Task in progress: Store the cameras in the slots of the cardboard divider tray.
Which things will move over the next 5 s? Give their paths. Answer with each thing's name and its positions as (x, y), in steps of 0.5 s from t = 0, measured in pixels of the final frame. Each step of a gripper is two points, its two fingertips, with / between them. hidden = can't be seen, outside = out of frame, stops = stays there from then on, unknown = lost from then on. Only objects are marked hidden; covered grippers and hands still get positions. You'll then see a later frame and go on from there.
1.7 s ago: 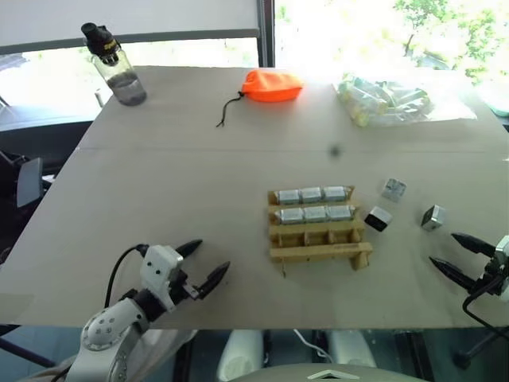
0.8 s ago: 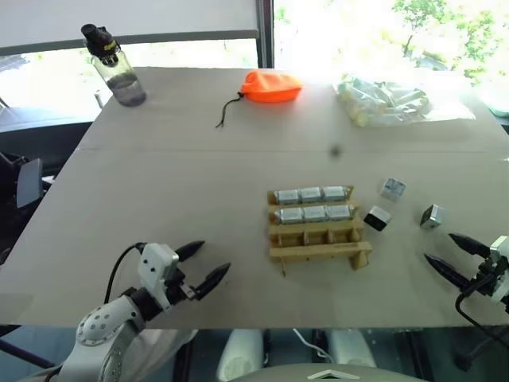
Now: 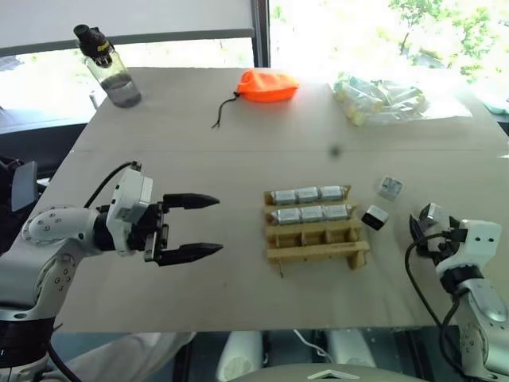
small silver and black camera: (429, 215) (427, 214) (425, 213) (413, 196) (362, 188) (305, 219) (292, 231) (288, 235) (288, 238) stops
left gripper: (220, 201)/(224, 246) (233, 196)/(233, 246) (240, 192)/(240, 246) (238, 193)/(239, 245) (227, 201)/(231, 251) (214, 213)/(219, 264) (210, 227)/(213, 281) (208, 236)/(209, 291) (209, 233)/(209, 288) (215, 228)/(215, 283) (226, 222)/(223, 276)
right gripper: (410, 214)/(450, 216) (407, 212)/(447, 215) (409, 210)/(441, 214) (405, 195)/(424, 195) (360, 194)/(370, 182) (310, 227)/(310, 209) (295, 238)/(296, 219) (289, 242)/(290, 223) (292, 245)/(290, 223) (317, 233)/(317, 205) (357, 214)/(371, 192)

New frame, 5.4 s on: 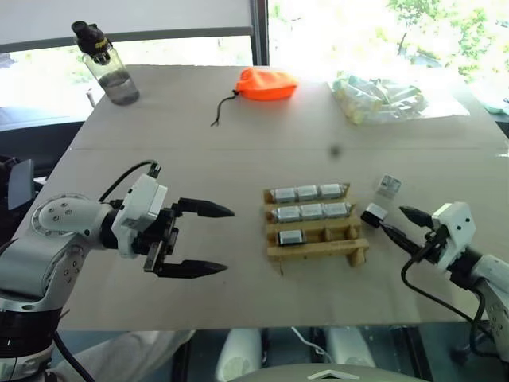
small silver and black camera: (375, 216) (375, 216) (375, 216) (375, 215) (350, 205) (325, 229) (319, 230) (319, 233) stops
right gripper: (379, 223)/(399, 208) (366, 219)/(389, 207) (370, 225)/(385, 208) (373, 220)/(384, 209) (342, 211)/(355, 195) (326, 236)/(327, 217) (320, 238)/(321, 219) (321, 242)/(320, 220) (335, 240)/(332, 202) (364, 183)/(387, 158) (378, 181)/(414, 178)

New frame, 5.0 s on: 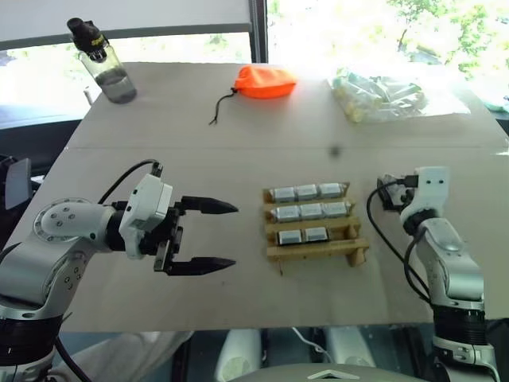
small silver and black camera: (387, 185) (385, 185) (385, 185) (394, 181) (371, 188) (349, 197) (337, 207) (339, 206) (339, 205) (338, 204) (334, 203)
left gripper: (239, 210)/(236, 262) (239, 210)/(236, 262) (240, 208)/(237, 260) (243, 206)/(239, 257) (285, 186)/(293, 224) (321, 173)/(336, 200) (325, 187)/(334, 208) (320, 200)/(327, 210) (324, 191)/(330, 212) (323, 187)/(329, 204) (327, 191)/(329, 200)
right gripper: (378, 181)/(414, 178) (369, 181)/(403, 176) (369, 181)/(399, 176) (383, 183)/(404, 177) (364, 196)/(373, 179) (345, 208)/(343, 184) (333, 215)/(326, 194) (336, 214)/(329, 193) (336, 213)/(330, 192) (335, 212)/(328, 191) (332, 211)/(324, 189)

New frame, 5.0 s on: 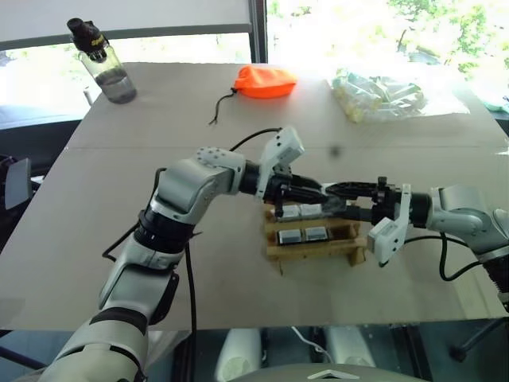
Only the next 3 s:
small silver and black camera: (334, 203) (338, 204) (343, 211) (346, 224) (348, 228) (346, 231) (344, 232)
left gripper: (327, 191)/(329, 200) (331, 193)/(333, 203) (335, 201)/(337, 212) (338, 213)/(341, 226) (341, 217)/(343, 231) (339, 218)/(344, 239) (325, 187)/(338, 219)
right gripper: (332, 211)/(324, 189) (342, 221)/(340, 184) (385, 241)/(388, 198) (425, 268)/(426, 224) (430, 268)/(432, 224) (428, 267)/(431, 223) (429, 264)/(433, 221)

